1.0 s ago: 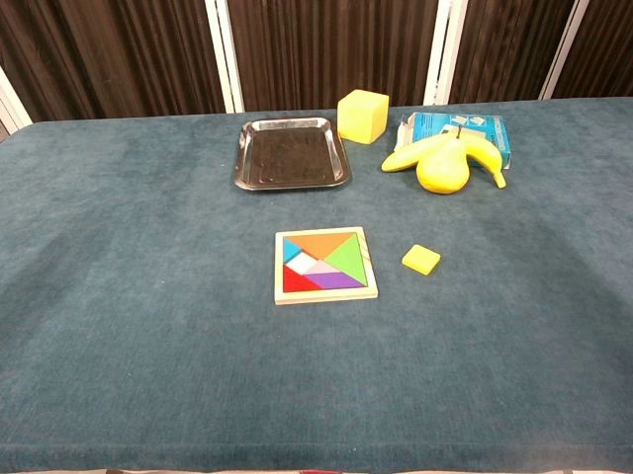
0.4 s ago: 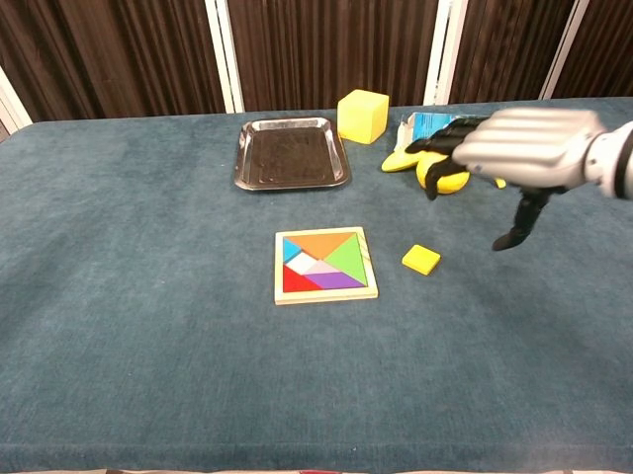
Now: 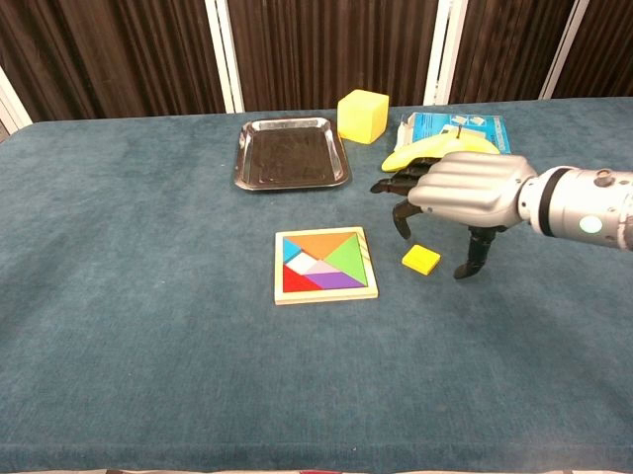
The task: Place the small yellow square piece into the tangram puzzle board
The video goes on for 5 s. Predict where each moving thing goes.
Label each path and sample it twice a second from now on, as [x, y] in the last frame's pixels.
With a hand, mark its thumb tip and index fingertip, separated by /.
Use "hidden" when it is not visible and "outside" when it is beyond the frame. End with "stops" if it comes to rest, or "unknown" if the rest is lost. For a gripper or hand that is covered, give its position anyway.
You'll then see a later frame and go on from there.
small yellow square piece: [421, 260] [421, 260] [419, 260] [394, 246] [322, 231] [300, 247] [306, 251] [302, 254] [300, 257] stops
silver five-fingered robot hand: [457, 275]/[407, 236] [442, 270]/[408, 245] [435, 270]/[408, 248] [408, 256]/[384, 234] [335, 241]/[313, 217] [312, 258]/[292, 235] [318, 262]/[298, 240] [314, 263]/[293, 242] [312, 266]/[286, 244] [322, 267]/[294, 245] [326, 267]/[296, 244]

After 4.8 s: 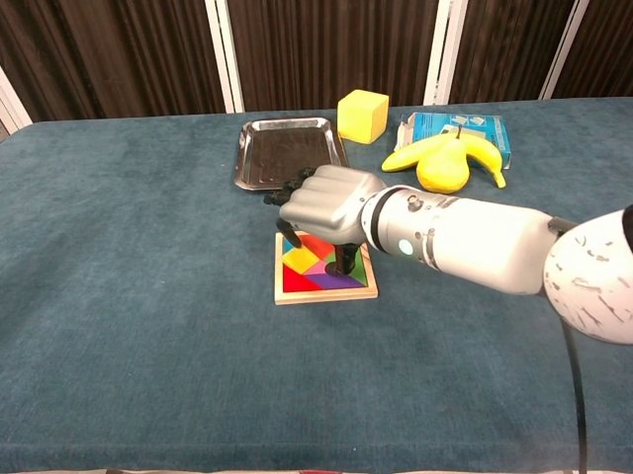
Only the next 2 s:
silver five-fingered robot hand: [327, 269]/[299, 246] [324, 266]/[291, 240] [324, 273]/[291, 248] [326, 275]/[288, 246] [337, 258]/[285, 210]

